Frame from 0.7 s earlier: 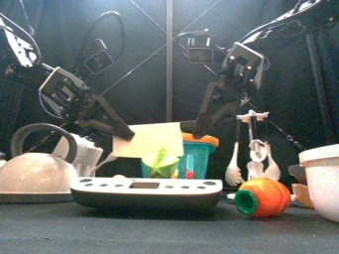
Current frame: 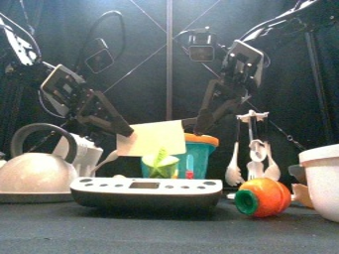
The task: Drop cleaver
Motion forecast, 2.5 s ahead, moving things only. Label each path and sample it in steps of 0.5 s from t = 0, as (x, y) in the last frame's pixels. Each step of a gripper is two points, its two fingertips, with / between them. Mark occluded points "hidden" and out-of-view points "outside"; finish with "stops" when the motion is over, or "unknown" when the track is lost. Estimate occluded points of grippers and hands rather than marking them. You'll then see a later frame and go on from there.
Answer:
toy cleaver with cream blade and dark handle: (157, 136) (198, 137) (236, 144) (259, 168) (264, 176) (265, 178)
left gripper: (133, 131)/(129, 136) (130, 111)/(131, 123) (127, 97)/(133, 114) (125, 100)/(131, 117) (125, 103)/(131, 119) (124, 105)/(130, 121)
right gripper: (197, 135)/(201, 134) (233, 131)/(238, 130) (268, 133)/(272, 132) (289, 156)/(294, 155) (294, 167)/(300, 166) (296, 169)/(302, 168)

